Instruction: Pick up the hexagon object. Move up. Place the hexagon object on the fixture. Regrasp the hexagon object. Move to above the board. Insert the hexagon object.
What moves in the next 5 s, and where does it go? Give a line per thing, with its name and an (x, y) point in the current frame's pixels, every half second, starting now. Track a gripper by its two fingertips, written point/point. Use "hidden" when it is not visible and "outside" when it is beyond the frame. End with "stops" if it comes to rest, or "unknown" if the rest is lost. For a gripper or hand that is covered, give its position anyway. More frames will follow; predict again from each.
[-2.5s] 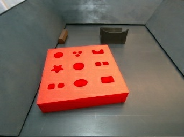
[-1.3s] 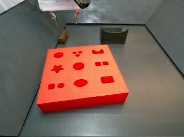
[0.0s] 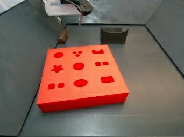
brown hexagonal peg: (63, 37) (63, 37) (64, 37) (69, 38) (71, 38) (74, 38) (75, 38) (75, 37) (74, 31) (74, 24) (72, 13)
gripper: (79, 27)/(64, 28) (80, 30)/(64, 30) (78, 31)/(63, 32) (84, 36)/(68, 38) (86, 37)/(71, 38) (80, 37)/(73, 38) (80, 37)/(73, 37) (79, 36)/(72, 37) (79, 30)/(72, 30) (79, 24)/(72, 24) (79, 14)/(71, 15)

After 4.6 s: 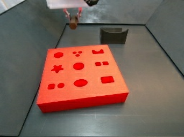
brown hexagonal peg: (74, 22) (72, 11) (70, 0) (77, 0) (83, 0) (90, 0) (96, 0) (102, 0) (108, 0) (114, 0) (114, 8)
gripper: (79, 22)/(71, 23) (78, 12)/(70, 13) (77, 1)/(69, 2) (82, 1)/(74, 1) (90, 1)/(81, 1) (95, 1)/(87, 1) (102, 1)/(93, 1) (107, 1)/(99, 1) (113, 1)/(105, 1) (118, 2)/(110, 2) (118, 10)/(110, 11)

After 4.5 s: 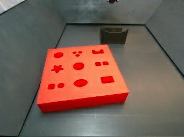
brown hexagonal peg: (114, 0) (114, 8) (114, 16) (113, 24) (113, 29) stops
gripper: (118, 2)/(110, 2) (118, 10)/(110, 11) (117, 24)/(109, 24) (116, 34)/(109, 34) (122, 32)/(106, 31) (124, 20)/(107, 20) (128, 10)/(109, 8) (132, 2)/outside (131, 2)/outside (130, 1)/outside outside

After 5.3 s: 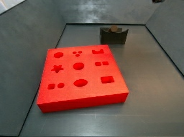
brown hexagonal peg: (113, 29) (113, 29) (113, 29) (113, 29) hidden hidden (116, 21) (118, 7) hidden hidden hidden
gripper: outside outside (124, 11)/(106, 11) (122, 23)/(105, 24) (122, 30)/(105, 31) (118, 31)/(109, 31) (120, 22)/(112, 21) (123, 7)/(114, 7) outside outside outside

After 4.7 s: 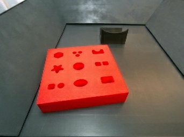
brown hexagonal peg: hidden hidden hidden hidden hidden (66, 2) (59, 8) (57, 21) (52, 36) (51, 43) (53, 42)
gripper: outside outside outside outside outside outside outside (65, 18)/(52, 18) (57, 35)/(45, 35) (57, 40)/(47, 39) (65, 38)/(55, 37)

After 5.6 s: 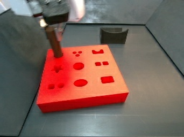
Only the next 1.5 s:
brown hexagonal peg: (54, 42) (55, 44) (57, 45) (57, 46)
red board with shaped holes: (81, 76) (80, 77) (78, 78) (77, 79)
gripper: (60, 40)/(50, 39) (58, 43)/(48, 42) (61, 45)/(51, 43) (67, 47)/(58, 45)

